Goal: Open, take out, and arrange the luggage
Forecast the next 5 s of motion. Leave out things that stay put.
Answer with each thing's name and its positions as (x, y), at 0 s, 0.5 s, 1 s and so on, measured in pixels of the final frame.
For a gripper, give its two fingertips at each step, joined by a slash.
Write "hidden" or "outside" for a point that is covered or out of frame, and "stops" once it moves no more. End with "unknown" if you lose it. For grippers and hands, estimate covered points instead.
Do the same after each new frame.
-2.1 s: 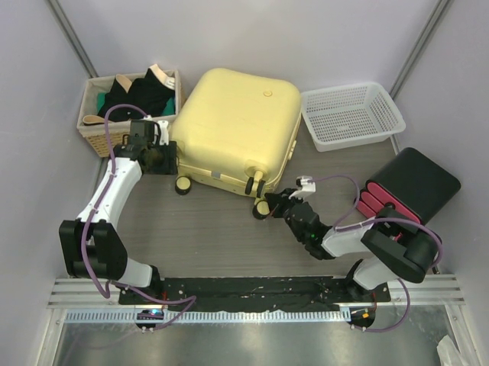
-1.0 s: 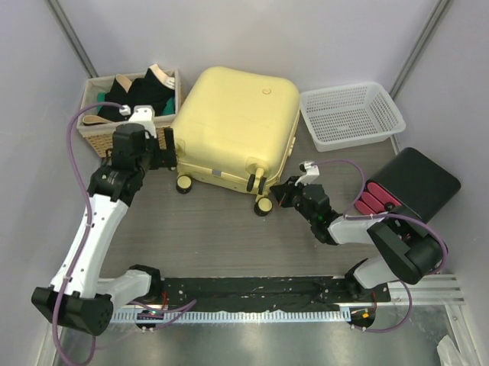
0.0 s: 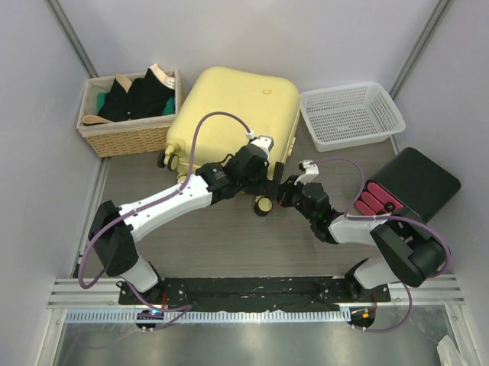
yellow hard-shell suitcase: (235, 133) (235, 133) (234, 136) (232, 144) (226, 152) (224, 155) (224, 156) (224, 156) (225, 156) (232, 159) (249, 163)
wicker basket of clothes: (130, 113) (130, 113) (130, 113) (130, 113) (130, 113) (130, 113) (130, 113) (130, 113) (130, 113) (133, 114) (146, 118)
robot's left gripper: (253, 182)/(279, 189) (255, 182)/(267, 185) (251, 182)/(265, 184) (229, 196)/(243, 199) (197, 206)/(211, 206) (184, 210)/(199, 209) (167, 193)/(197, 195) (171, 159)/(198, 154) (164, 167)/(186, 155) (172, 161)/(192, 151) (192, 147)/(213, 139)
robot's right gripper: (274, 187)/(274, 187) (274, 187)/(274, 187) (275, 187)/(275, 187) (279, 184)/(279, 184) (279, 183)/(279, 183) (302, 171)/(302, 171) (313, 161)/(331, 166) (300, 117)/(320, 119) (276, 122)/(289, 122) (284, 137)/(297, 137) (299, 161)/(316, 164)

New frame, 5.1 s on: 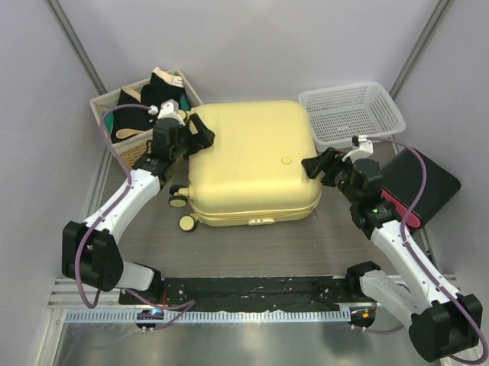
yellow hard-shell suitcase: (251, 163) (247, 164) (195, 186) (192, 190) (192, 191) (192, 191) (192, 191) (193, 190) (195, 188) (198, 182) (199, 180)
wicker basket of clothes: (147, 119) (147, 120) (135, 114) stops
robot's left gripper: (194, 145)/(216, 137) (189, 139)/(213, 132) (151, 142)/(178, 135) (176, 144)/(202, 145) (174, 146)/(201, 148) (171, 147)/(198, 150) (170, 148)/(198, 150) (168, 146)/(196, 148) (168, 144)/(196, 147) (169, 142)/(197, 146) (171, 142)/(199, 146)
robot's right gripper: (301, 162)/(318, 166) (293, 165)/(311, 168) (241, 191)/(255, 188) (247, 217)/(260, 206) (230, 264)/(241, 254) (218, 265)/(229, 258) (220, 261)/(220, 261) (234, 259)/(234, 259) (252, 243)/(252, 243) (269, 213)/(269, 213) (269, 194)/(269, 194)

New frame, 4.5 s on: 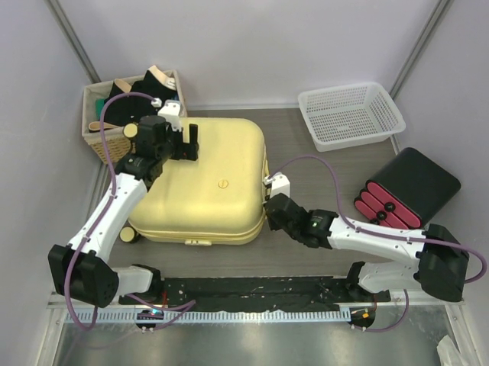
yellow hard-shell suitcase: (199, 181) (199, 180) (200, 179) (200, 179) (201, 179) (203, 180) (209, 181) (216, 181) (223, 181) (229, 181) (232, 178)
robot's left gripper: (169, 142)/(197, 146) (172, 142)/(200, 146) (207, 111)/(234, 120) (242, 105)/(265, 112) (247, 114)/(260, 120) (250, 121)/(261, 128) (279, 150)/(292, 163) (207, 136)/(235, 142) (179, 136)/(207, 133) (179, 132)/(206, 127) (157, 152)/(186, 144)
robot's right gripper: (270, 212)/(270, 212) (268, 194)/(268, 194) (267, 194)/(267, 194) (270, 196)/(270, 196) (271, 186)/(271, 186) (272, 167)/(272, 167) (282, 154)/(282, 154) (296, 167)/(296, 167) (303, 173)/(303, 173) (305, 157)/(305, 157) (301, 149)/(301, 149)

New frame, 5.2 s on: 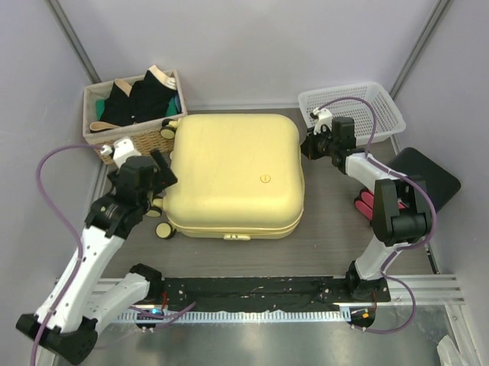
yellow hard-shell suitcase: (233, 176) (233, 176) (233, 176) (228, 175) (223, 175) (223, 175) (222, 175) (219, 179) stops
robot's left gripper: (141, 182)/(168, 168) (139, 219)/(159, 197) (151, 211)/(161, 191) (154, 197)/(158, 180) (147, 178)/(152, 163) (148, 177)/(153, 163) (149, 177)/(155, 163) (143, 171)/(151, 158) (142, 172)/(150, 159) (139, 175)/(148, 162) (136, 172)/(145, 159)
robot's right gripper: (301, 148)/(301, 148) (301, 148)/(301, 148) (301, 148)/(301, 148) (302, 156)/(302, 156) (304, 162)/(304, 162) (303, 151)/(303, 151) (294, 145)/(294, 145) (296, 158)/(296, 158) (286, 151)/(286, 151) (278, 145)/(278, 144) (272, 117)/(285, 106)

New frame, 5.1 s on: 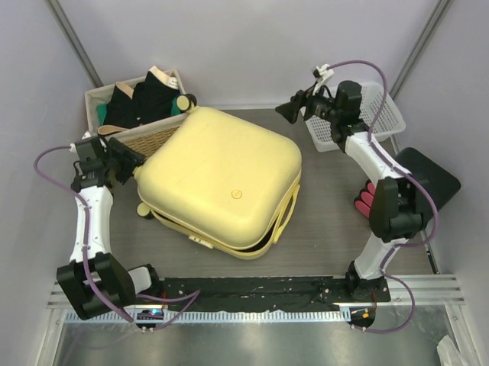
yellow hard-shell suitcase: (219, 181) (219, 181) (224, 176) (229, 173) (231, 172) (232, 172) (238, 169) (244, 156) (247, 151) (249, 150) (241, 151)
robot's left gripper: (135, 168)/(143, 156) (136, 151)/(143, 138) (144, 118)/(151, 104) (158, 110)/(166, 96) (158, 105)/(166, 92) (158, 105)/(166, 92) (152, 106)/(164, 88) (119, 135)/(136, 115) (157, 204)/(172, 188) (168, 205)/(168, 204) (139, 198)/(141, 197)
robot's right gripper: (277, 109)/(291, 99) (287, 114)/(306, 103) (221, 154)/(246, 130) (197, 179)/(212, 152) (183, 198)/(192, 172) (198, 179)/(206, 156) (205, 163)/(212, 143) (246, 102)/(258, 87) (254, 87)/(268, 74) (260, 84)/(274, 70) (270, 84)/(286, 71)

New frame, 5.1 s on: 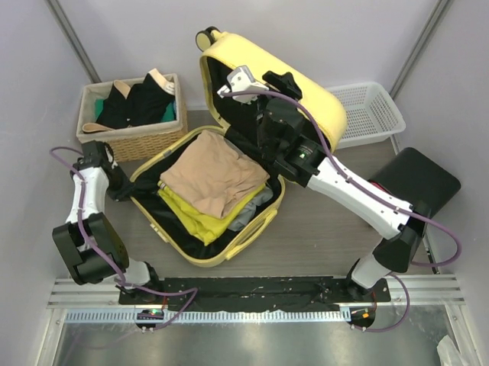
yellow hard-shell suitcase: (238, 151) (226, 158) (228, 157) (222, 166) (208, 182) (206, 190) (199, 202) (199, 201) (200, 202) stops
robot's left gripper: (131, 198)/(133, 197) (108, 196)/(110, 196) (107, 185)/(108, 184) (108, 168)/(110, 168) (84, 170)/(110, 156) (109, 183)/(135, 169) (138, 137)/(167, 130) (143, 145)/(172, 140) (144, 145)/(173, 140) (147, 145)/(175, 141) (150, 146)/(178, 141)
robot's right gripper: (272, 85)/(289, 73) (289, 96)/(302, 88) (305, 110)/(315, 107) (320, 118)/(329, 116) (317, 144)/(322, 142) (318, 162)/(321, 161) (317, 196)/(320, 195) (296, 195)/(323, 187) (301, 173)/(330, 169) (300, 172)/(324, 169) (321, 180)/(332, 180)

